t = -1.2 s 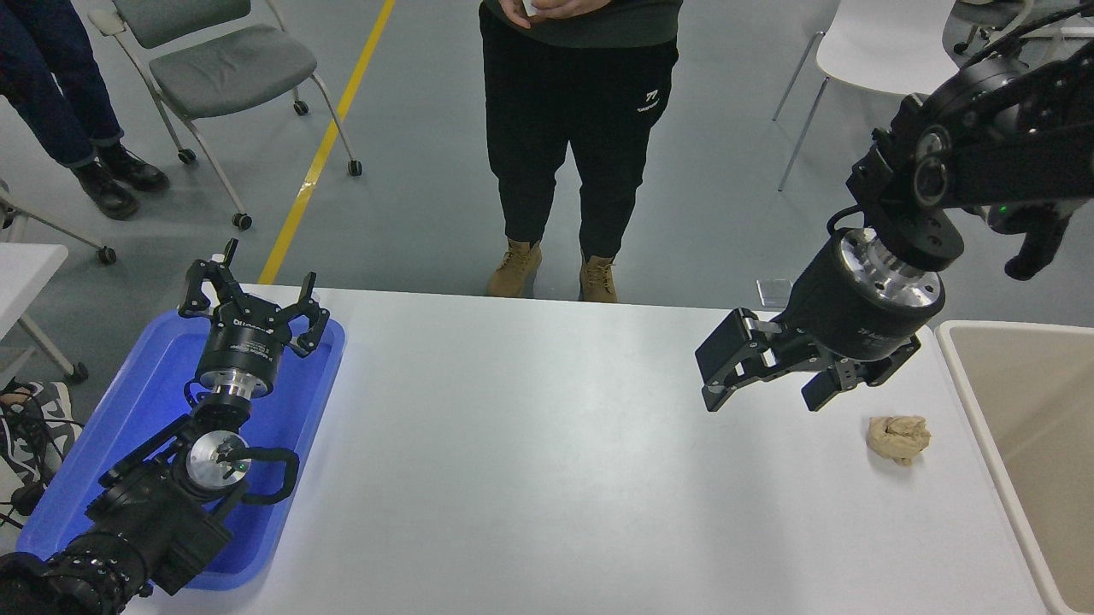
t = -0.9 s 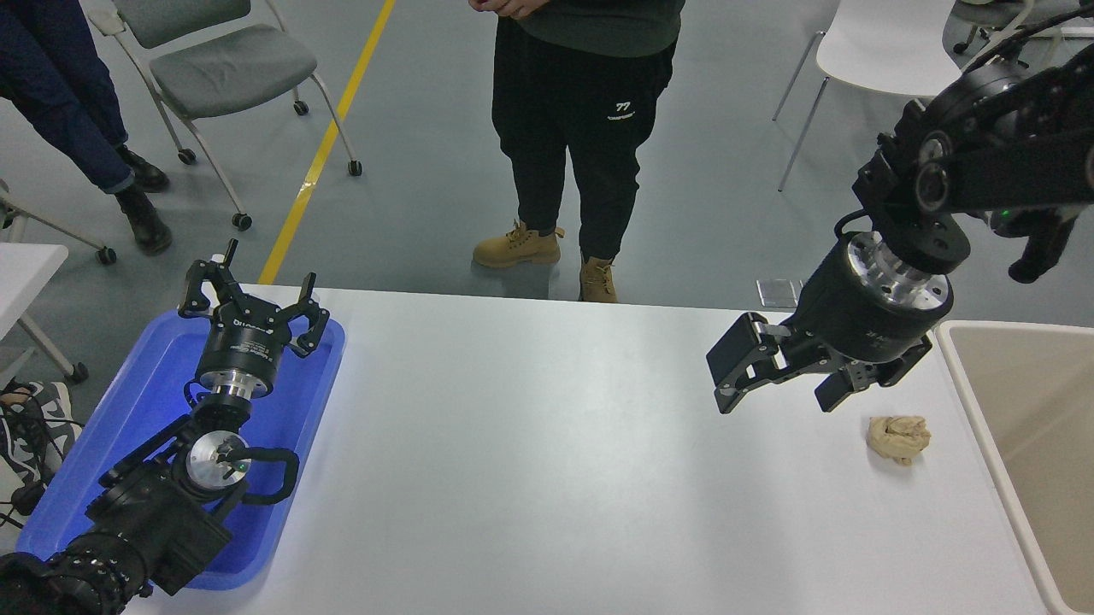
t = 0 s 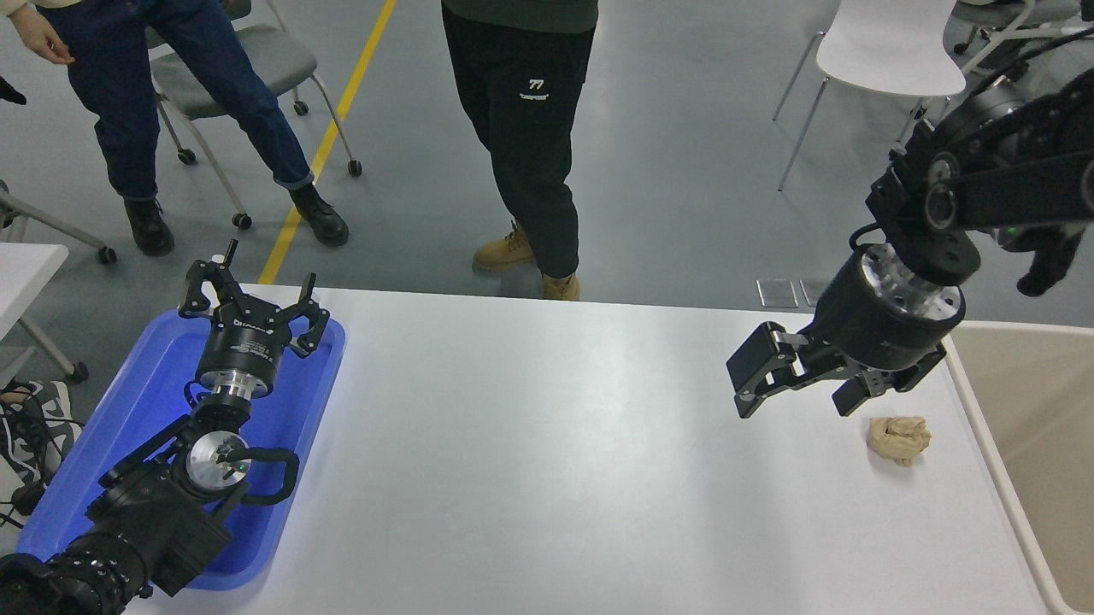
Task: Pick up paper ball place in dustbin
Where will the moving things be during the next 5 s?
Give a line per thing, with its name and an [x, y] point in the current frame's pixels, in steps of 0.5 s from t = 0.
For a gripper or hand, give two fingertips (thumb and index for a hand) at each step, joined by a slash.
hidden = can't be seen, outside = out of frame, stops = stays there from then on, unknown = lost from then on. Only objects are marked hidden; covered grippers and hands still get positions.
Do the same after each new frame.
crumpled brown paper ball: [897, 437] [897, 437] [897, 437] [897, 437] [897, 437] [897, 437] [897, 437] [894, 435] [890, 418] [906, 375] [919, 344]
grey wheeled chair: [226, 79] [226, 79] [220, 84] [204, 100] [185, 114] [164, 121] [150, 121] stops
seated person's left-side hand: [67, 48]/[70, 63] [197, 99]/[195, 116] [188, 110]/[185, 123] [171, 140]/[169, 152] [146, 174]/[144, 184] [118, 180]/[117, 191] [106, 177]/[105, 189] [100, 182]/[98, 194] stops
seated person's right-side hand: outside [244, 53]/[284, 70] [248, 84]/[279, 99] [259, 119]/[276, 128] [256, 134]/[265, 143] [236, 131]/[245, 141] [223, 126]/[232, 138] stops
robot's right gripper: [747, 404]/[838, 403] [768, 405]/[857, 407] [801, 387]/[882, 382] [892, 357]/[970, 351] [901, 399]/[975, 402] [890, 409]/[960, 420] [874, 417]/[940, 430] [895, 436]/[901, 438] [886, 416]/[886, 416] [911, 373]/[911, 373] [921, 339]/[921, 339]

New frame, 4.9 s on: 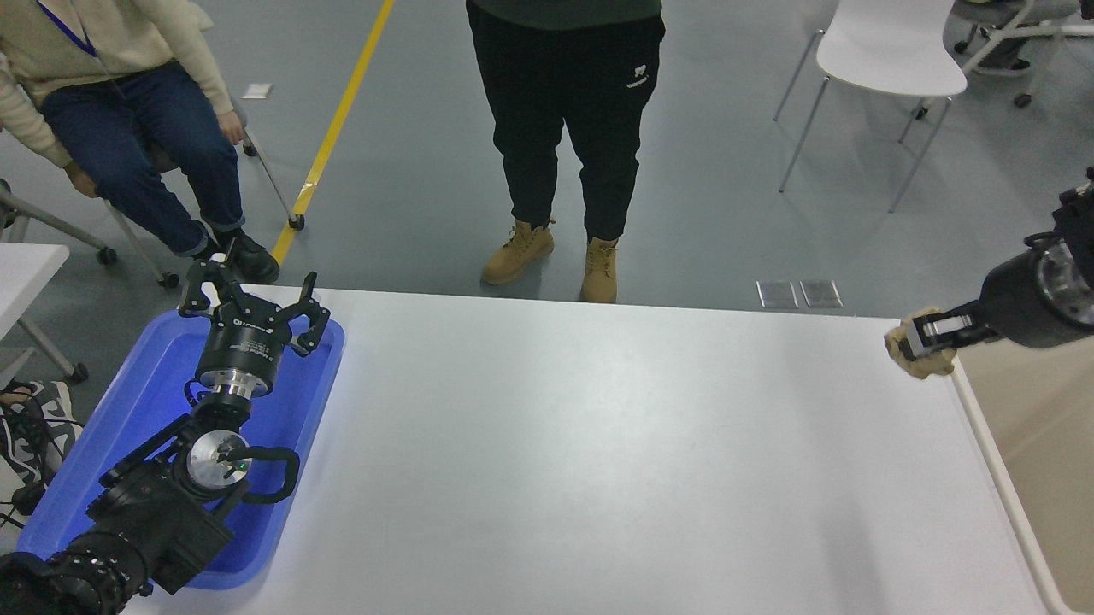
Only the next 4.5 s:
crumpled brown paper ball: [920, 345] [916, 338] [986, 354] hidden hidden hidden [1075, 444] hidden hidden hidden
seated person's left-side hand: [96, 184]/[94, 196] [96, 184]/[94, 196] [95, 184]/[94, 196] [93, 184]/[91, 196] [95, 174]/[88, 190] [121, 132]/[92, 163] stops
seated person's right-side hand: [224, 133]/[232, 145] [224, 135]/[232, 147] [224, 134]/[232, 147] [222, 128]/[232, 142] [219, 111]/[231, 126] outside outside outside outside outside
standing person's hand: outside outside outside outside outside outside outside [523, 0]/[516, 9] outside [609, 0]/[597, 9]
robot's right gripper: [922, 344]/[922, 344] [918, 333]/[918, 333] [1000, 349]/[1000, 349] outside outside outside [1072, 426]/outside [1077, 417]/outside [1043, 340]/[1064, 405] [925, 242]/[896, 305]

